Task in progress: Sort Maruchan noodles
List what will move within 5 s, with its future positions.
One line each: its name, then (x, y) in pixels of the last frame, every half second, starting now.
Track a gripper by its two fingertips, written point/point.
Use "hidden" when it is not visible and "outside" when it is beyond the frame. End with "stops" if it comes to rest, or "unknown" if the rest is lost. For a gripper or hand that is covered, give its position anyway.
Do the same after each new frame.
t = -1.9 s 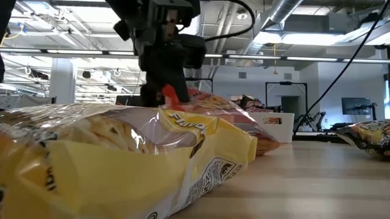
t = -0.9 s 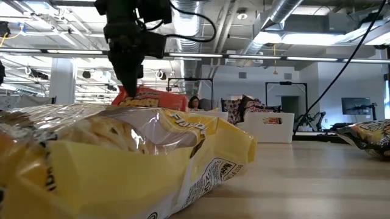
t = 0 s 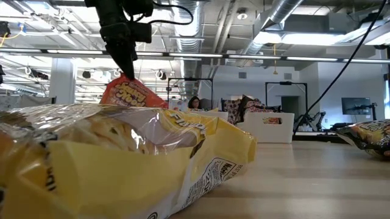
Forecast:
red Saucy Noods packet: (131, 102) (124, 111) (124, 111) (124, 111) (124, 111) (123, 112) (122, 112) (132, 96) (136, 93) (132, 106) (133, 112)
robot's left gripper: (133, 79)/(133, 79) (132, 79)/(132, 79) (128, 83)/(128, 82) (122, 85)/(125, 79) (121, 100)/(124, 95) (118, 113)/(121, 108) (120, 111)/(120, 111) (130, 89)/(130, 89) (131, 78)/(131, 78) (129, 99)/(129, 99) (134, 105)/(134, 105)

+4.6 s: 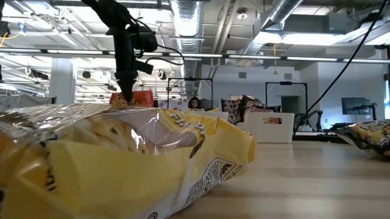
red Saucy Noods packet: (132, 108) (133, 113) (135, 119) stops
robot's left gripper: (129, 101)/(129, 101) (134, 105)/(134, 105) (131, 104)/(131, 105) (136, 85)/(139, 82) (150, 54)/(151, 46) (135, 11)/(135, 0) outside outside stops
robot's right gripper: outside outside outside outside outside outside/(263, 5) outside outside (187, 14)/(195, 55) (166, 82)/(184, 116) (150, 120)/(174, 148)

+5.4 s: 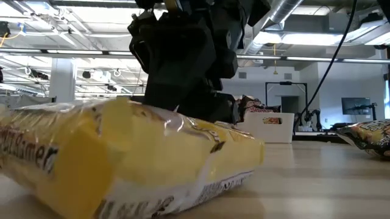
yellow Maruchan ramen packet: (123, 157) (150, 114) (177, 71) (195, 53) (199, 71) (203, 89) (204, 100) (205, 105) (205, 115) (205, 117) (205, 120)
robot's left gripper: outside outside outside (87, 1)/outside (90, 3)/outside (94, 6)/outside (102, 5)/outside (102, 5)/outside (102, 5)/outside (102, 5)/outside (89, 18)/(91, 12)
robot's right gripper: (150, 134)/(173, 157) (162, 140)/(163, 141) (186, 52)/(186, 52) (206, 36)/(206, 36) (213, 62)/(213, 62) (207, 77)/(207, 77) (207, 94)/(207, 94) (207, 94)/(206, 93) (208, 95)/(207, 92) (207, 80)/(207, 77) (209, 52)/(211, 50)

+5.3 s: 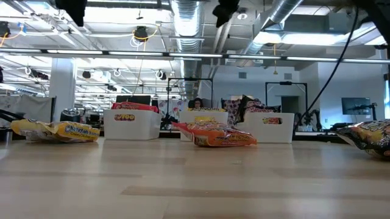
red Saucy Noods packet: hidden hidden hidden hidden hidden hidden hidden hidden hidden (18, 72) (72, 69)
robot's left gripper: (83, 25)/(84, 16) (83, 27)/(84, 12) (59, 33)/(59, 12) (7, 41)/(3, 11) outside outside outside outside outside outside (96, 25)/(96, 25)
robot's right gripper: (218, 27)/(220, 24) outside outside outside outside outside outside outside outside outside outside

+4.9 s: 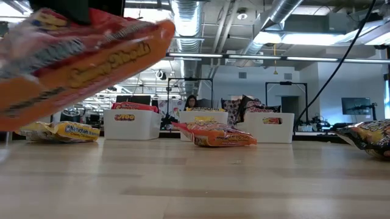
red Saucy Noods packet: (68, 66) (89, 84) (109, 102) (110, 113) (105, 123) (103, 127) (102, 128) (105, 127) (110, 123) (118, 108) (127, 91)
robot's left gripper: (85, 21)/(85, 21) (117, 40)/(117, 40) (120, 69)/(120, 69) (117, 89)/(117, 89) (117, 99)/(119, 94) (102, 104)/(108, 97) (95, 121)/(100, 114) (94, 129)/(97, 126) (101, 119)/(101, 119) (122, 85)/(122, 85) (128, 64)/(128, 64)
robot's right gripper: outside outside/(240, 1) (231, 4)/(233, 5) (236, 12)/(239, 13) (238, 14)/(241, 15) (238, 14)/(241, 15) (239, 15)/(242, 16) (239, 15)/(242, 16) (240, 16)/(243, 17) (243, 21)/(246, 22) (243, 21)/(247, 22)

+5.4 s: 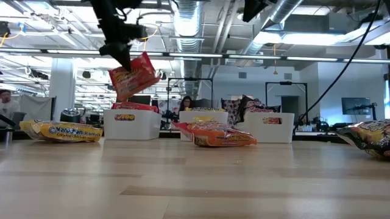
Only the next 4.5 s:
red Saucy Noods packet: (134, 77) (130, 100) (132, 111) (133, 114) stops
robot's left gripper: (131, 70)/(131, 70) (129, 92)/(129, 92) (128, 102)/(128, 102) (133, 104)/(133, 104) (135, 104)/(133, 105) (133, 94)/(132, 97) (134, 71)/(134, 72) (131, 66)/(132, 66) (128, 67)/(129, 68) (128, 67)/(129, 68)
robot's right gripper: (243, 21)/(247, 22) (246, 23)/(250, 24) (247, 23)/(250, 24) (247, 23)/(250, 24) (247, 23)/(250, 24) (246, 21)/(249, 22) (245, 16)/(248, 19) outside (316, 17)/(320, 21) (344, 38)/(352, 45)

